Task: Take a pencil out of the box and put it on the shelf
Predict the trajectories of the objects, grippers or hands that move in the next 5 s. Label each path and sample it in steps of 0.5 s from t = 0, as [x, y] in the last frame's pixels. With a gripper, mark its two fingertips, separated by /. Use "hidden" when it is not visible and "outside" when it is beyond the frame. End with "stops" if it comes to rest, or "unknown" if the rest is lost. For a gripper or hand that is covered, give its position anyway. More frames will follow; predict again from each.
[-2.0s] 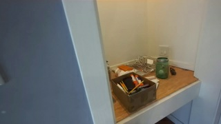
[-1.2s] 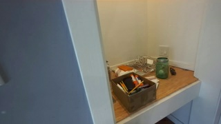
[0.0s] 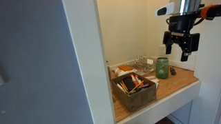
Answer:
yellow pencil: [136, 87] [136, 87] [136, 87] [136, 87] [136, 87] [136, 87] [136, 87] [136, 88] [136, 88] [136, 86] [139, 75]
gripper: [168, 54]/[183, 61] [163, 65]/[176, 71] [161, 65]/[175, 71] [153, 69]/[166, 75] [144, 73]/[156, 79] [140, 76]/[150, 82] [140, 81]/[146, 85] [139, 82]/[144, 86] [138, 83]/[141, 86] [139, 83]/[140, 83] [143, 73]/[143, 73]

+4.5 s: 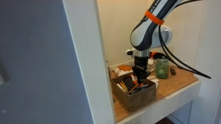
yellow pencil: [136, 87] [138, 76] [141, 65] [144, 58] [144, 56] [149, 60] [153, 63] [155, 67] [158, 70] [163, 74] [165, 78]
gripper: [139, 83]/[140, 83] [142, 74]/[143, 74] [147, 60]/[148, 61] [150, 56]/[151, 56] [149, 55]/[149, 56] [152, 57]/[152, 58] [157, 62]/[157, 63] [158, 63]/[157, 63] [162, 70]/[162, 71] [168, 74]/[168, 75] [171, 79]/[170, 79]

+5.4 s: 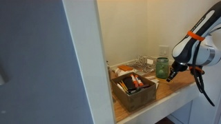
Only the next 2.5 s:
gripper: [168, 81]/[168, 81] [169, 81]/[167, 83] [167, 73]/[164, 78] [165, 65]/[161, 68] [157, 62]/[150, 65] [164, 53]/[155, 58]

